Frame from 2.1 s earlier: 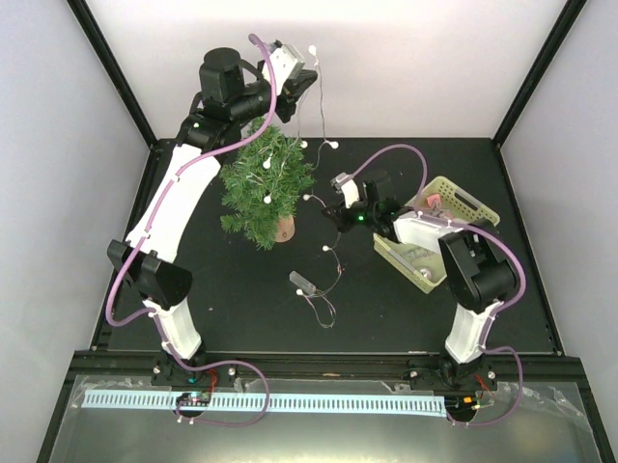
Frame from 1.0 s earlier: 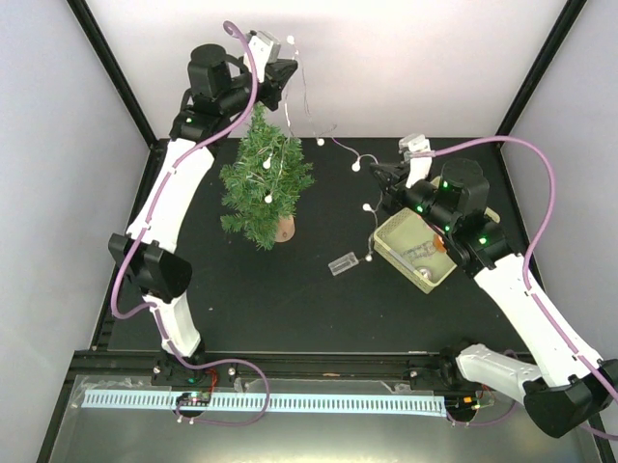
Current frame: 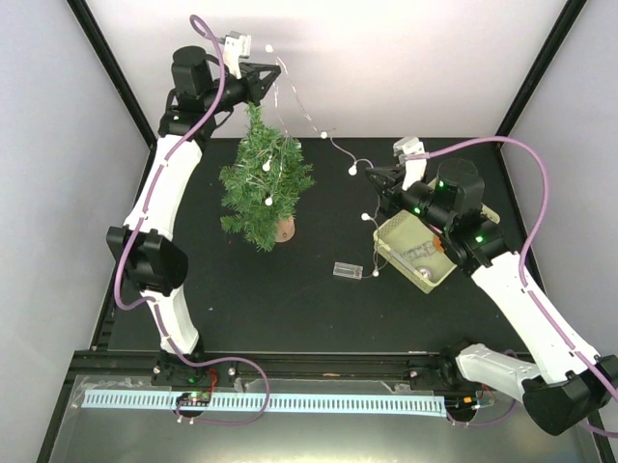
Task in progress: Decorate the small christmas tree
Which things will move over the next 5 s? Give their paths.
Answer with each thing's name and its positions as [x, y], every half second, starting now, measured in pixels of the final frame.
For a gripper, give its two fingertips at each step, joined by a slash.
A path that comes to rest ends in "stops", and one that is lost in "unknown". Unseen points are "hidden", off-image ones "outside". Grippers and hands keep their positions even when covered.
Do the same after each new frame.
white bulb string lights with clear battery box: [321, 168] [323, 181] [325, 195] [311, 177] [300, 164] [294, 167] [292, 171] [291, 175] [288, 180] [282, 180] [276, 181]
robot's left gripper: [276, 68]/[277, 69] [275, 90]/[276, 90] [265, 116]/[267, 116] [249, 129]/[252, 129] [220, 103]/[234, 109] [239, 82]/[253, 101] [261, 70]/[273, 90] [269, 72]/[269, 73] [224, 71]/[224, 71] [196, 89]/[196, 89] [184, 87]/[184, 87]
robot's right gripper: [367, 171]/[367, 171] [363, 172]/[363, 172] [357, 147]/[357, 147] [336, 77]/[336, 77] [301, 52]/[301, 52] [281, 53]/[281, 53] [269, 59]/[269, 59] [268, 63]/[268, 63] [261, 82]/[261, 82] [240, 101]/[240, 101] [233, 112]/[233, 112]

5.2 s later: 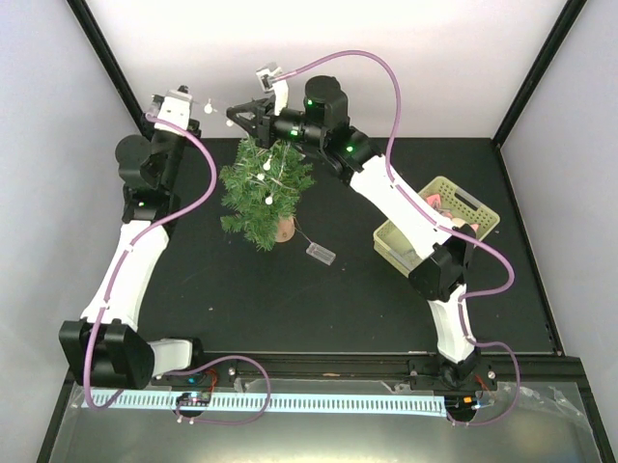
white bulb string lights with clear battery box: [273, 181] [272, 186] [274, 195] [277, 201] [277, 203] [277, 203] [277, 200] [275, 197] [272, 196] [272, 198] [275, 201]
robot's left gripper: [179, 88]/[179, 88] [178, 134]/[199, 140] [188, 181]/[200, 181] [181, 160]/[194, 159] [208, 160]/[216, 159] [221, 158]/[225, 158] [223, 145]/[223, 145] [213, 118]/[213, 118] [200, 129]/[200, 129] [203, 149]/[203, 149] [203, 165]/[203, 165]
robot's right gripper: [231, 111]/[231, 111] [234, 119]/[234, 119] [236, 133]/[236, 133] [239, 167]/[239, 167] [241, 174]/[241, 174] [241, 172]/[241, 172] [241, 172]/[241, 172] [244, 167]/[244, 167] [244, 167]/[244, 167] [245, 173]/[245, 173] [249, 193]/[249, 193]

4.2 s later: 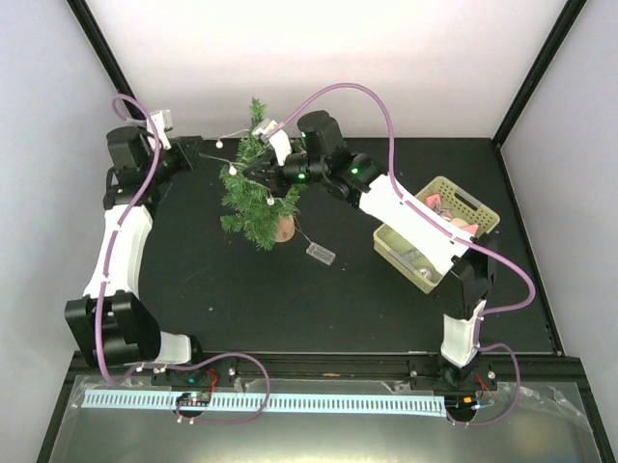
white bulb string lights with clear battery box: [271, 197] [273, 200] [275, 202] [277, 205] stops
robot's left gripper: [197, 139]/[197, 139] [201, 145]/[201, 145] [208, 177]/[208, 177] [211, 171]/[211, 171] [214, 175]/[214, 175] [218, 182]/[218, 182] [220, 189]/[220, 189] [220, 191]/[220, 191] [221, 192]/[221, 192] [221, 193]/[221, 193] [217, 186]/[217, 186]
robot's right gripper: [245, 172]/[245, 172] [246, 175]/[246, 175] [254, 197]/[254, 197] [256, 194]/[256, 194] [265, 212]/[265, 212] [270, 223]/[270, 223] [272, 219]/[274, 217] [280, 249]/[288, 237] [302, 255]/[312, 244] [311, 233]/[321, 227] [314, 218]/[323, 214]

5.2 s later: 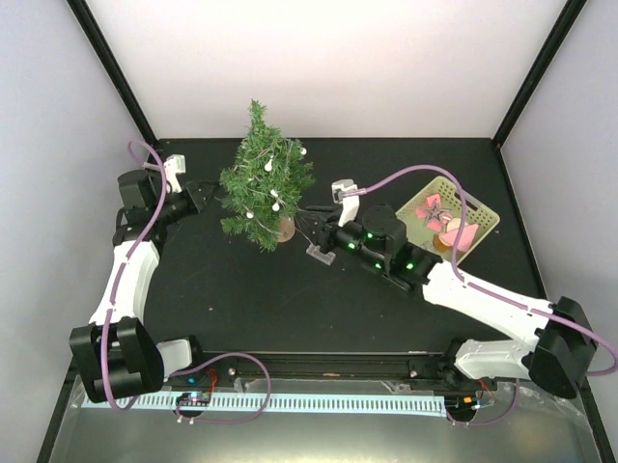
white bulb string lights with clear battery box: [282, 206] [282, 206] [282, 205] [283, 206] [285, 208] [285, 208] [285, 208] [285, 208] [289, 211] [291, 213] [294, 214]
robot's right gripper: [298, 214]/[307, 209] [285, 226]/[295, 222] [286, 212]/[286, 212] [294, 198]/[294, 198] [304, 224]/[304, 224] [317, 231]/[331, 219] [314, 251]/[323, 228] [308, 217]/[308, 217] [330, 231]/[330, 231] [329, 260]/[329, 260] [334, 222]/[334, 222]

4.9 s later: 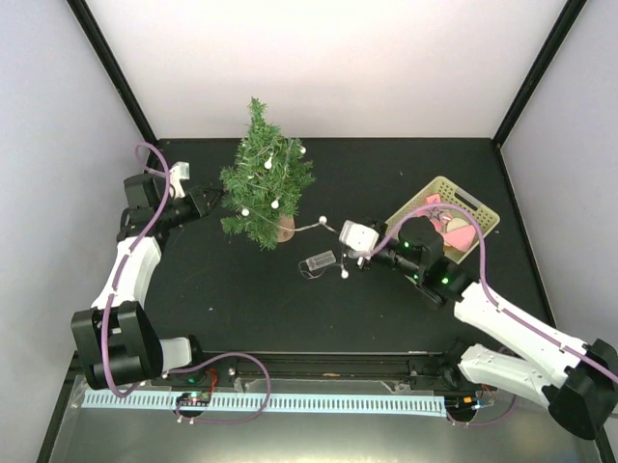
white bulb string lights with clear battery box: [294, 214] [296, 212] [297, 209] [296, 202] [291, 201] stops
robot's left gripper: [217, 194]/[221, 192] [214, 194]/[221, 191] [209, 193]/[219, 190] [211, 194]/[220, 192] [210, 197]/[220, 195] [210, 199]/[220, 197] [206, 204]/[219, 203] [200, 211]/[221, 211] [193, 211]/[224, 212] stops
robot's right gripper: [332, 230]/[332, 230] [348, 214]/[348, 214] [350, 207]/[350, 207] [345, 173]/[345, 173] [324, 167]/[324, 167] [313, 175]/[313, 175] [314, 185]/[324, 171] [344, 197]/[362, 207] [340, 245]/[352, 265] [325, 242]/[335, 261] [326, 248]/[334, 266]

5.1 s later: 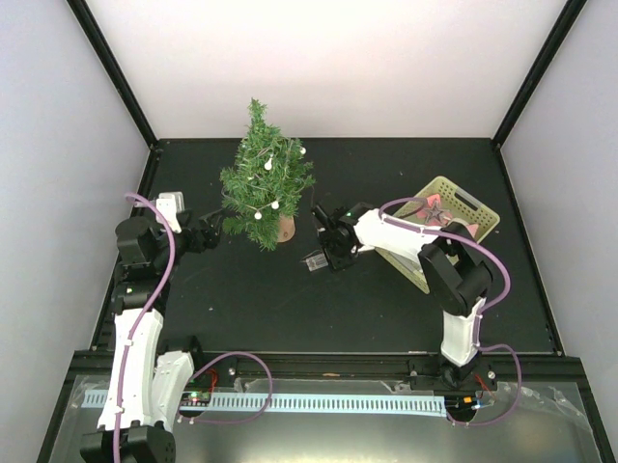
white bulb string lights with clear battery box: [288, 205] [288, 205] [288, 205] [288, 205] [288, 205] [288, 205] [288, 205] [288, 205] [290, 201] [296, 192] [301, 178]
robot's right gripper: [326, 250]/[334, 268] [323, 247]/[330, 265] [327, 253]/[332, 267] [338, 239]/[344, 252] [363, 193]/[371, 210] [336, 241]/[345, 256] [326, 247]/[334, 263] [324, 251]/[330, 267] [325, 254]/[329, 262] [341, 233]/[345, 243] [385, 161]/[390, 171]

